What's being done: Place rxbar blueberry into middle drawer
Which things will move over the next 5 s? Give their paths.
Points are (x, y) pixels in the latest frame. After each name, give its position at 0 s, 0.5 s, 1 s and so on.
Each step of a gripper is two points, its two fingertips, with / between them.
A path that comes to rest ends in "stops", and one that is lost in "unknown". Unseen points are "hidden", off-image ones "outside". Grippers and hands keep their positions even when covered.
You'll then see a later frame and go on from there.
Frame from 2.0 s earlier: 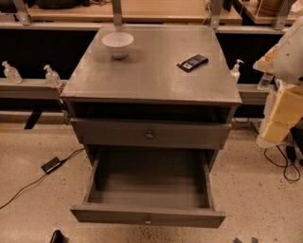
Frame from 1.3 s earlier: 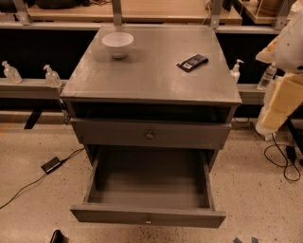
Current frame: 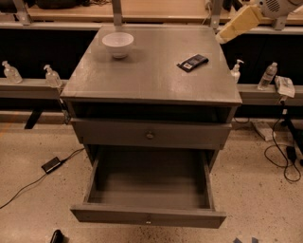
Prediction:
dark blue rxbar snack bar: (193, 63) (193, 63) (193, 63) (193, 63) (193, 63) (193, 63) (193, 63) (194, 62) (195, 61) (195, 55) (194, 40)
robot gripper with yellow fingers: (219, 39)/(235, 6) (214, 37)/(231, 9) (196, 36)/(214, 12) (181, 43)/(199, 26) (177, 51)/(195, 37) (178, 59)/(195, 46) (179, 66)/(196, 54) (184, 64)/(197, 54) (189, 62)/(197, 54) (191, 55)/(196, 49) (189, 39)/(193, 33)

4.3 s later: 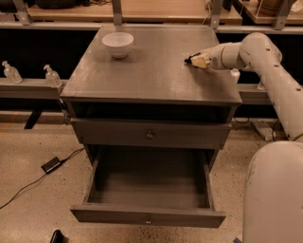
dark blue rxbar snack bar: (196, 60) (194, 45) (193, 30) (189, 24) (181, 35) (176, 73) (170, 111) (170, 134) (176, 154) (172, 153) (167, 154)
robot gripper with yellow fingers: (192, 60)/(197, 54) (190, 44)/(194, 39) (188, 28)/(191, 23) (184, 20)/(186, 16) (177, 30)/(178, 26) (174, 70)/(175, 65) (172, 110)/(171, 105) (174, 133)/(173, 128) (178, 153)/(178, 149) (174, 152)/(174, 148) (169, 153)/(169, 149)

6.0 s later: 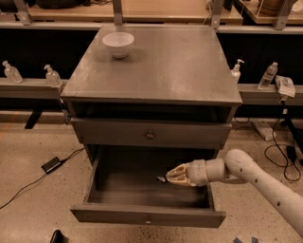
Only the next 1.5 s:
dark blue rxbar snack bar: (166, 179) (164, 178) (164, 178) (177, 183)
robot gripper with yellow fingers: (167, 179)/(167, 175) (166, 177)/(165, 174) (162, 175)/(163, 170) (168, 191)/(165, 154)

